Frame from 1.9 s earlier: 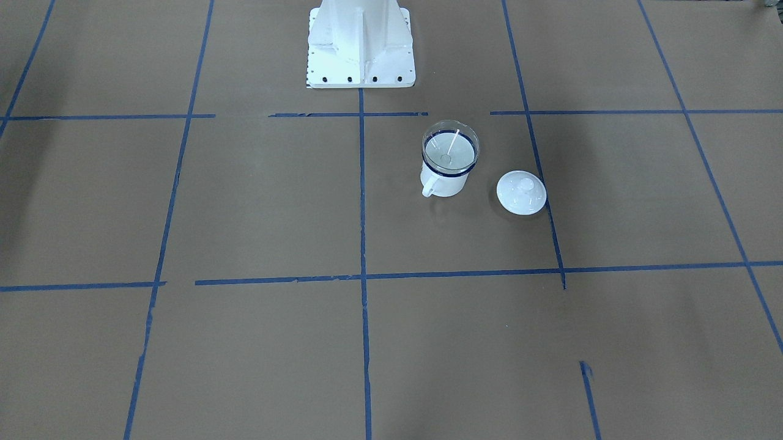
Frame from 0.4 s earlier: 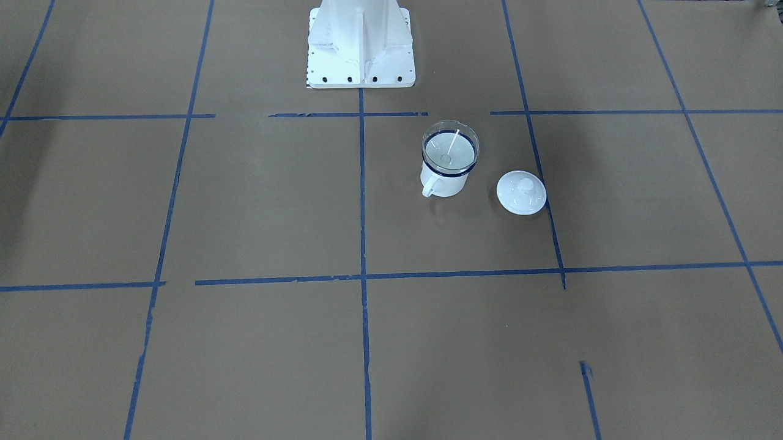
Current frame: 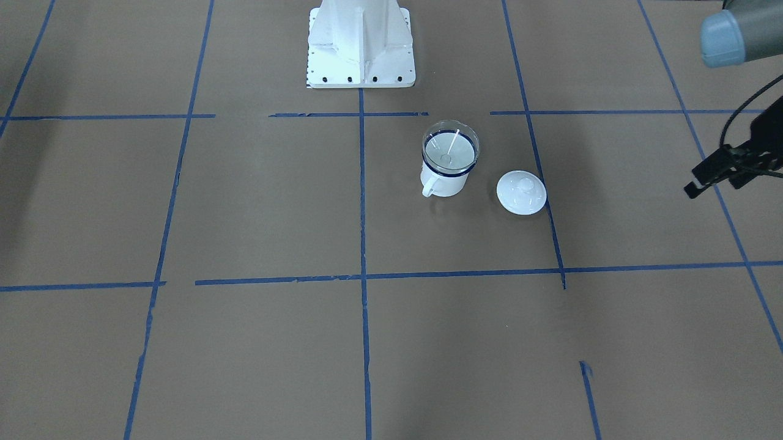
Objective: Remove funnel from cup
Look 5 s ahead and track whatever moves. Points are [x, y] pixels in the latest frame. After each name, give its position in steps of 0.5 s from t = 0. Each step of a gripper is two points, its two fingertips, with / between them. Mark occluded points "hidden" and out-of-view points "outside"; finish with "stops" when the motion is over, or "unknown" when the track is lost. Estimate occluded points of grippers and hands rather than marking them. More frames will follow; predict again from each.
clear plastic funnel: [450, 149] [450, 149] [450, 149] [450, 149] [451, 148] [453, 146] [484, 150] [498, 210] [506, 283] [513, 346] [508, 349]
robot's left gripper: [733, 185]/[691, 193] [573, 178]/[537, 194] [481, 155]/[444, 174] [452, 156]/[419, 174] [441, 159]/[421, 169] [433, 154]/[432, 154] [451, 148]/[450, 149] [482, 232]/[481, 233] [500, 331]/[500, 332] [512, 358]/[512, 359] [507, 354]/[507, 356]

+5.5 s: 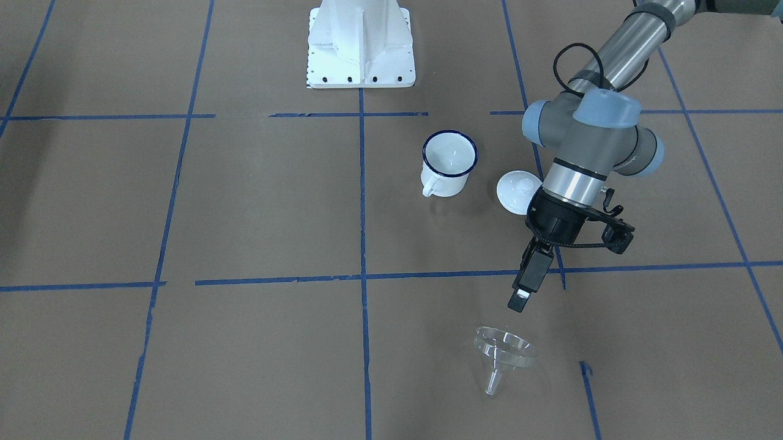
white round lid: [521, 192] [521, 192] [521, 192] [521, 192] [521, 192] [521, 192] [521, 192] [519, 188] [517, 184] [492, 172] [467, 159]
robot's left gripper: [516, 295]/[513, 311] [538, 232]/[525, 254] [555, 194]/[528, 215] [540, 173]/[509, 190] [546, 167]/[512, 181] [545, 168]/[511, 181] [544, 175]/[512, 188] [538, 181]/[516, 189] [527, 175]/[514, 180] [526, 158]/[512, 165] [479, 145]/[466, 153]

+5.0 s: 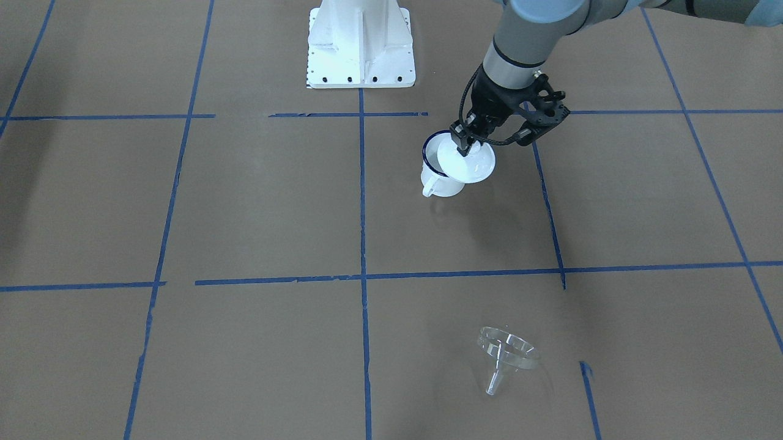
white round lid: [466, 159] [451, 155] stops
robot's left gripper: [478, 145]/[465, 153] [453, 142]/[440, 150] [453, 138]/[441, 147] [458, 133]/[446, 142] [459, 134]/[446, 143] [458, 135]/[446, 144] [467, 128]/[439, 147] [540, 158]/[499, 176] [734, 177]/[680, 185] outside outside

